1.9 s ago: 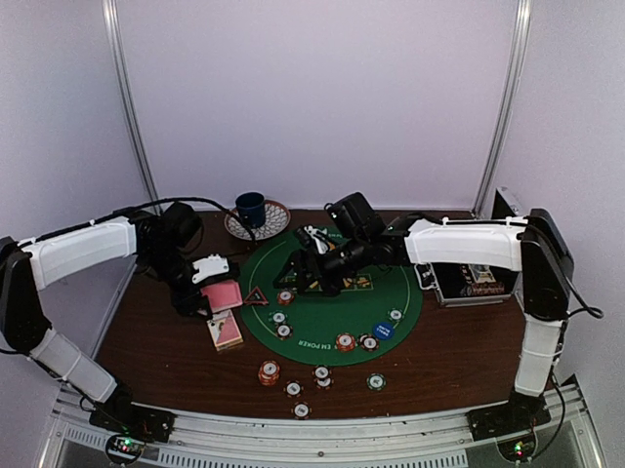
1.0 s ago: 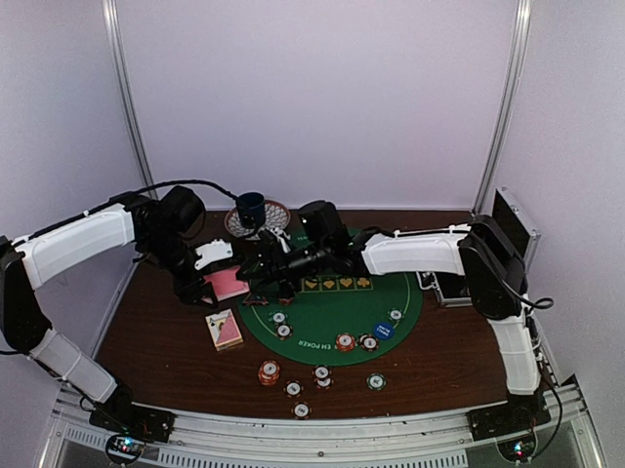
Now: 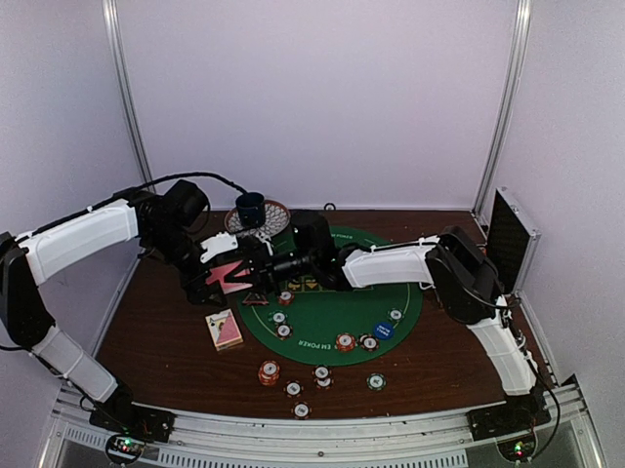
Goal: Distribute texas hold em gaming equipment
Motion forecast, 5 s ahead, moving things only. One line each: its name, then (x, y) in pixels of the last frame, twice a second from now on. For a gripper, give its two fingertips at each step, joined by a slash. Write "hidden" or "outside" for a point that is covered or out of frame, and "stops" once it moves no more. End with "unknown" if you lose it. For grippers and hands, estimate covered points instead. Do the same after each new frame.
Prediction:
pink-backed card deck: (228, 278) (230, 276) (230, 281) (230, 280) (231, 284) (231, 286) (230, 291) stops
pink-backed playing card: (228, 276) (230, 274) (230, 279) (230, 278) (231, 282) (231, 284) (230, 289) stops
robot's left gripper: (219, 274)/(226, 305) (225, 271)/(232, 297) (226, 278)/(229, 300) (225, 277)/(230, 308) (226, 283)/(230, 305) (226, 285)/(229, 306) (225, 289)/(228, 309) (223, 291)/(225, 312) stops
robot's right gripper: (226, 281)/(228, 286) (226, 280)/(228, 285) (225, 276)/(230, 289) (227, 282)/(229, 287) (229, 286)/(231, 291) (230, 287)/(237, 301) (232, 289)/(242, 301) (240, 288)/(249, 298) (242, 287)/(254, 298) (242, 288)/(250, 297) (252, 285)/(256, 289)

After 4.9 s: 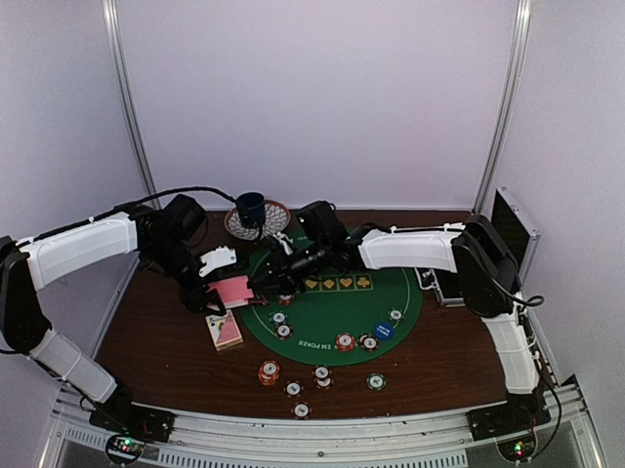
pink-backed card deck: (228, 293) (228, 293) (228, 293) (228, 293) (227, 293) (227, 293) (223, 293) (218, 293) stops
pink-backed playing card: (232, 290) (232, 289) (231, 290) (230, 290) (229, 290) (228, 286) (244, 277) (251, 268) (251, 278) stops
robot's left gripper: (221, 291)/(224, 313) (220, 291)/(223, 312) (220, 291)/(223, 312) (219, 292)/(222, 313) (219, 292)/(222, 313) (219, 291)/(222, 313) (216, 289)/(220, 311) (209, 290)/(213, 312) stops
robot's right gripper: (250, 285)/(255, 291) (248, 279)/(252, 285) (247, 284)/(252, 290) (251, 284)/(260, 294) (242, 286)/(247, 293) (245, 283)/(245, 283) (263, 277)/(263, 277) (271, 258)/(271, 258) (268, 273)/(268, 273) (270, 268)/(271, 268) (266, 255)/(289, 270)

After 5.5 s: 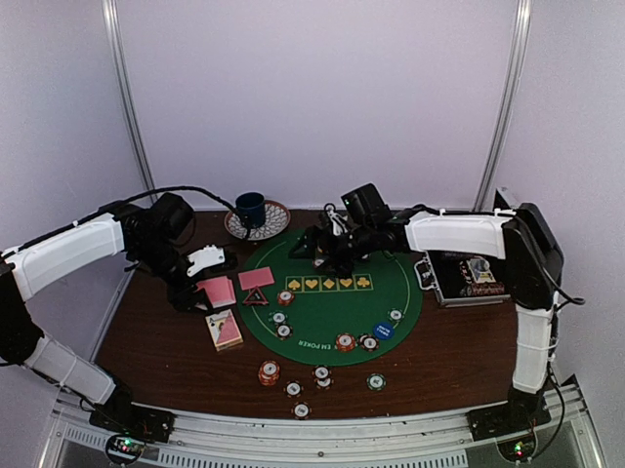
pink-backed card deck: (216, 292) (216, 291) (219, 288) (220, 283) stops
pink-backed playing card: (215, 291) (215, 289) (218, 286) (220, 281) (220, 278) (221, 275) (221, 274) (225, 273) (232, 274) (258, 318) (273, 356)
robot's left gripper: (208, 290)/(211, 312) (208, 290)/(211, 312) (211, 287)/(214, 308) (214, 280)/(218, 301) stops
robot's right gripper: (289, 255)/(314, 271) (300, 286)/(327, 306) (267, 243)/(294, 262) (251, 272)/(274, 288) (235, 275)/(254, 289) (223, 277)/(240, 292) (219, 278)/(235, 294) (225, 275)/(238, 288) (240, 271)/(250, 281) (244, 270)/(251, 280) (251, 277)/(264, 290)

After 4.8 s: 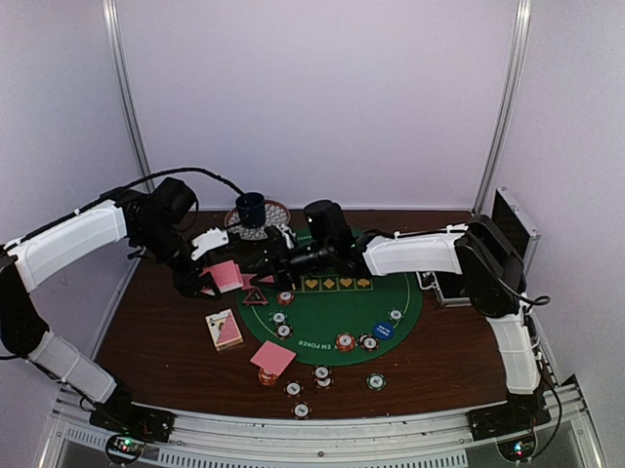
pink-backed card deck: (222, 278) (220, 280) (219, 282) stops
pink-backed playing card: (272, 358) (273, 355) (273, 355) (273, 355) (270, 354) (267, 352) (266, 346) (288, 312) (327, 240) (335, 242) (335, 239)
pink-backed playing card: (221, 275) (219, 278) (218, 280) stops
robot's left gripper: (215, 277)/(219, 297) (213, 279)/(217, 300) (213, 280)/(216, 301) (212, 280)/(216, 302) (210, 282)/(213, 304) (206, 283)/(209, 306) (206, 283)/(209, 306) (205, 285)/(207, 307) (206, 282)/(209, 304) stops
robot's right gripper: (244, 270)/(252, 281) (275, 304)/(294, 313) (290, 348)/(311, 358) (281, 350)/(300, 362) (276, 353)/(290, 364) (277, 349)/(283, 357) (279, 345)/(279, 345) (291, 307)/(291, 307) (342, 229)/(342, 229) (345, 240)/(345, 240) (342, 230)/(354, 237)

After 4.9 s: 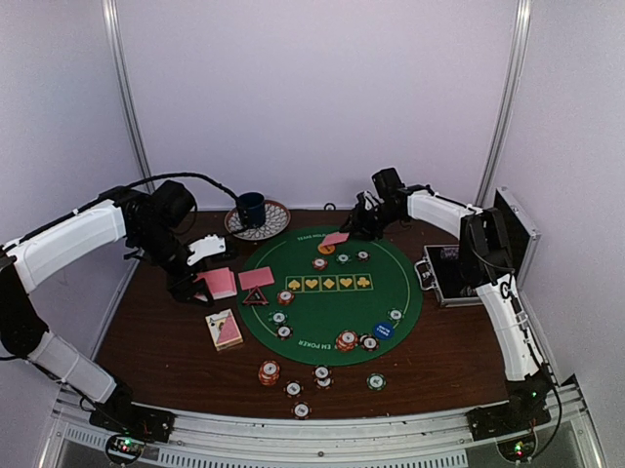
pink-backed card deck: (216, 284) (217, 282) (219, 281) (219, 279) (220, 277) (220, 275) stops
pink-backed playing card: (215, 282) (216, 280) (218, 279) (218, 277) (219, 275) (220, 273) (221, 271) (222, 271) (224, 270) stops
robot's left gripper: (209, 282)/(212, 304) (210, 281)/(214, 302) (212, 280)/(215, 301) (212, 279)/(216, 300) (213, 278)/(217, 299) (215, 276)/(218, 297) stops
robot's right gripper: (342, 231)/(351, 236) (344, 213)/(372, 222) (348, 252)/(379, 262) (312, 293)/(348, 299) (273, 269)/(301, 279) (246, 268)/(266, 283) (230, 271)/(249, 286) (218, 275)/(237, 292) (226, 272)/(242, 287) (236, 270)/(248, 281) (245, 266)/(250, 272)

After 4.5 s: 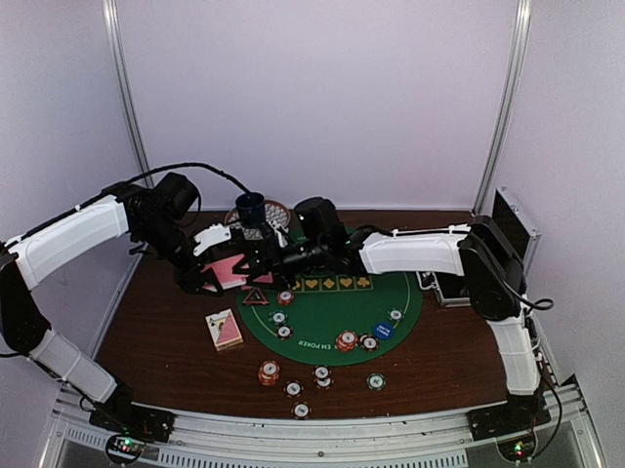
pink-backed playing card: (226, 269) (227, 267) (229, 266) (228, 266) (228, 268) (228, 268) (231, 268) (263, 274) (328, 292) (353, 312) (356, 313)
robot's right gripper: (236, 270)/(248, 282) (245, 266)/(250, 272) (248, 262)/(249, 263) (249, 259)/(249, 259) (247, 257)/(254, 274) (240, 256)/(245, 270) (238, 266)/(238, 266) (276, 272)/(276, 272) (341, 297)/(341, 297) (364, 311)/(364, 311) (367, 311)/(367, 311)

